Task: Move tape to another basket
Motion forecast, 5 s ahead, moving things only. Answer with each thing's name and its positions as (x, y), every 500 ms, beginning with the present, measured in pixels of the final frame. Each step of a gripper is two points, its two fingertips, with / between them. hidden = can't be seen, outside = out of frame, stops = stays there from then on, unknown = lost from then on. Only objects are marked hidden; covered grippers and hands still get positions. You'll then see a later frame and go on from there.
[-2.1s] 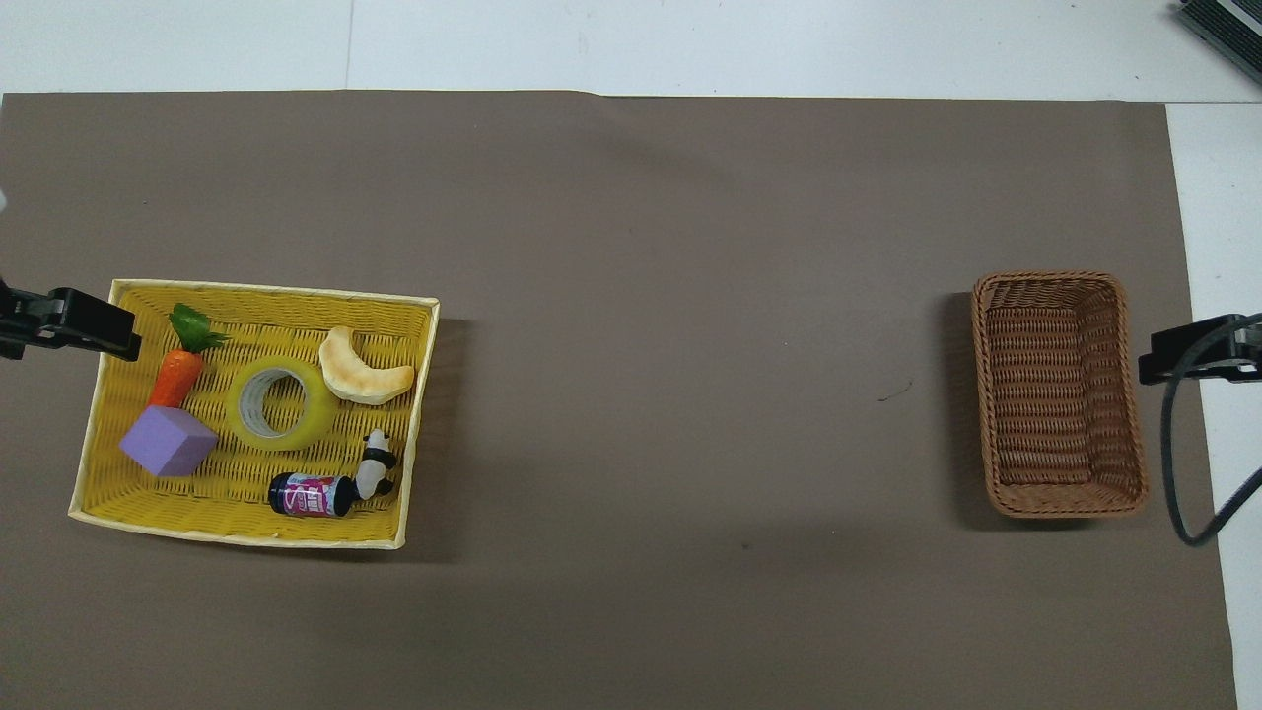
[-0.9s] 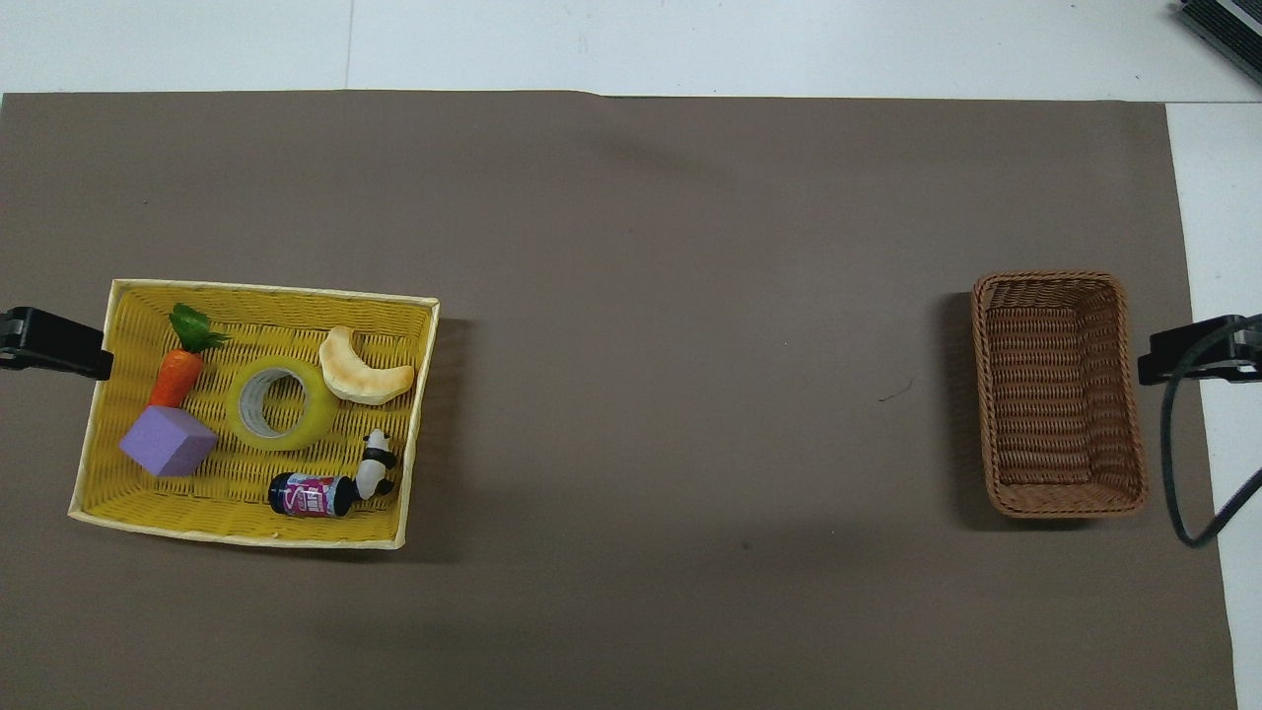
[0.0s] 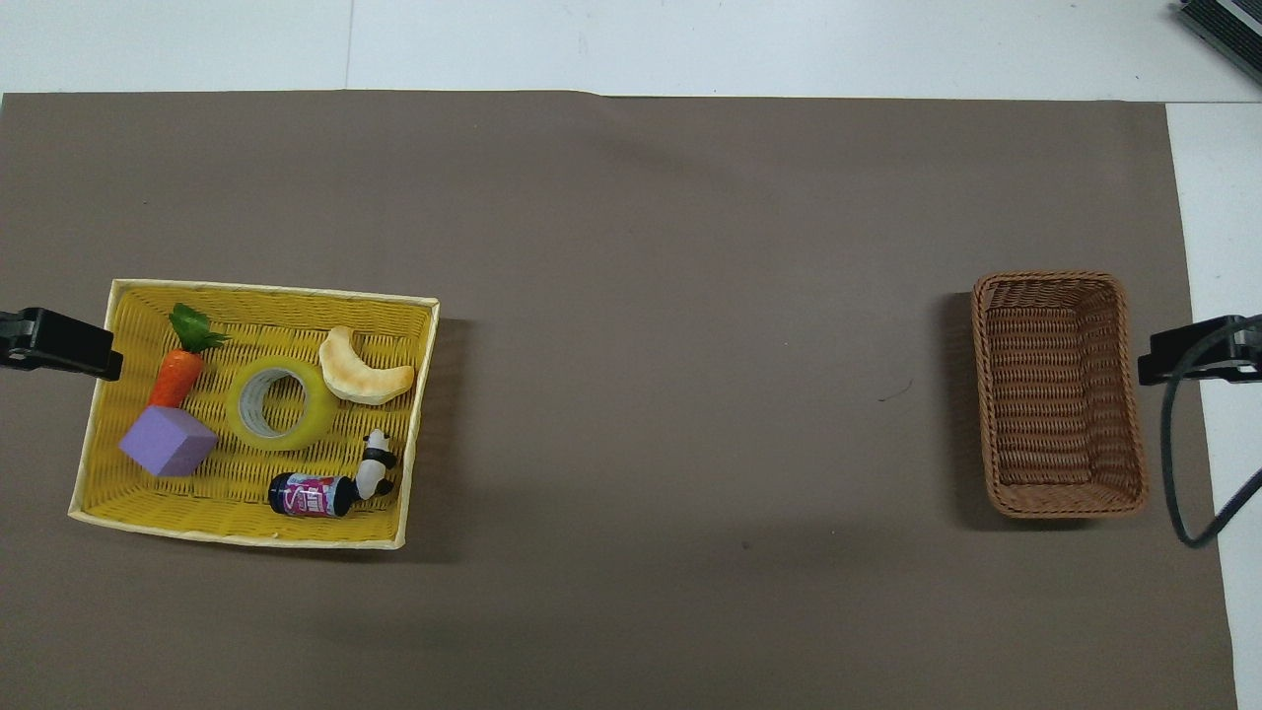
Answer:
yellow tape roll: (280, 404) (280, 404) (280, 404) (280, 404) (280, 404) (280, 404) (281, 406) (281, 408) (267, 386) (252, 364) (283, 354)
robot's left gripper: (108, 366)/outside (121, 366)/(8, 364) (149, 356)/(43, 355) (176, 345)/(77, 344) (217, 327)/(128, 327) (262, 348)/(193, 350) (257, 394)/(209, 398) (260, 417)/(243, 419) (239, 388)/(222, 389) (223, 359)/(204, 362) (321, 370)/(304, 373)
robot's right gripper: outside/(1148, 372) outside/(1147, 373) outside/(1147, 373) outside/(1147, 374) outside/(1147, 374) outside/(1146, 375) outside/(1146, 378) outside/(1145, 380) outside/(1145, 379) (1242, 375)/(1124, 369) (1030, 336)/(932, 325)

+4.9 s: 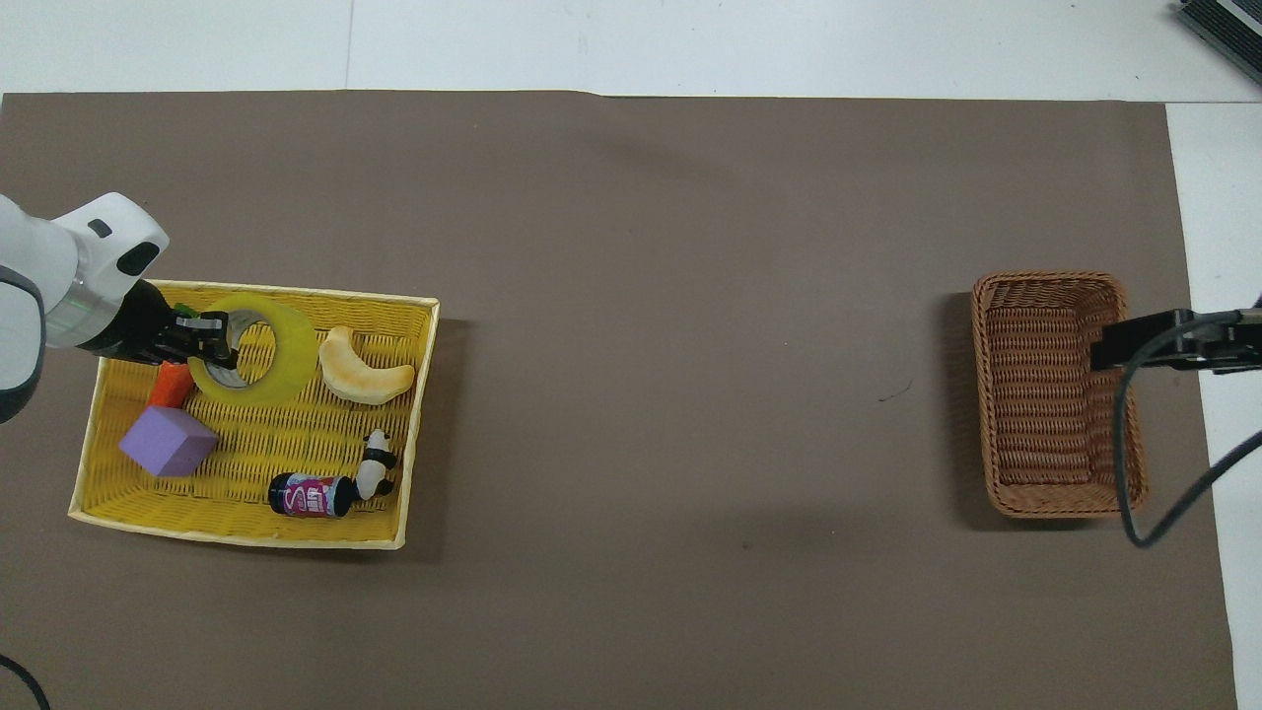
yellow tape roll: (252, 349) (452, 380) (557, 393) (594, 388) (607, 350) (611, 340) (613, 337) (688, 339) (881, 343) (964, 348) (1061, 386)
robot's left gripper: (295, 369)/(278, 371) (435, 391)/(418, 393) (534, 402)/(517, 405) (575, 381)/(558, 385) (590, 352)/(575, 358) (598, 341)/(571, 354) (528, 287)/(475, 330) (375, 302)/(309, 335) (252, 341)/(162, 337) (170, 326)/(65, 316) (164, 328)/(60, 319)
robot's right gripper: (1066, 338)/(965, 333) (819, 336)/(733, 307) (672, 344)/(600, 298) (669, 362)/(597, 328) (661, 370)/(605, 346) (645, 371)/(619, 357) (635, 366)/(634, 365) (731, 365)/(731, 365) (929, 353)/(929, 353) (1055, 358)/(1055, 358) (1076, 392)/(1076, 392)

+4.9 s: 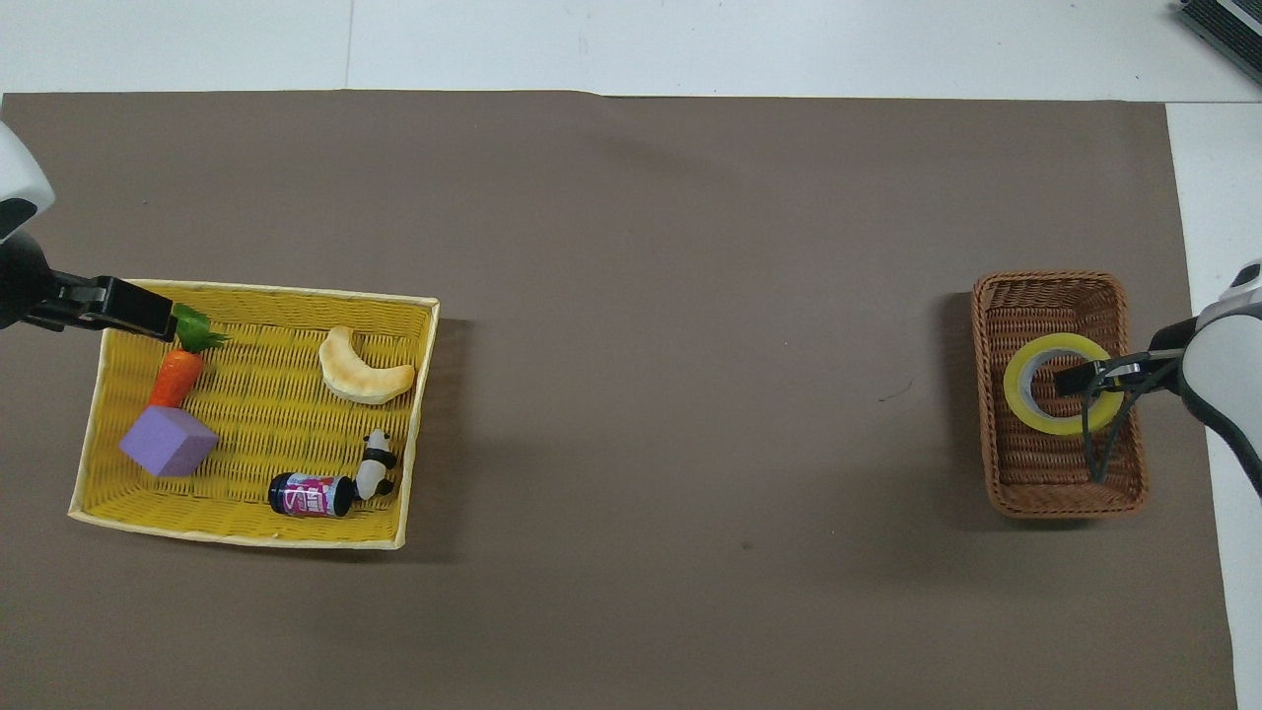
robot's right gripper: (1078, 390)/(1078, 390) (1069, 397)/(1069, 397) (1090, 398)/(1045, 399) (1122, 352)/(1058, 354) (1125, 280)/(1047, 280) (1138, 293)/(1051, 277) (1258, 366)/(1154, 345) outside/(1218, 373) outside/(1221, 368) outside/(1177, 368) outside/(1177, 368)

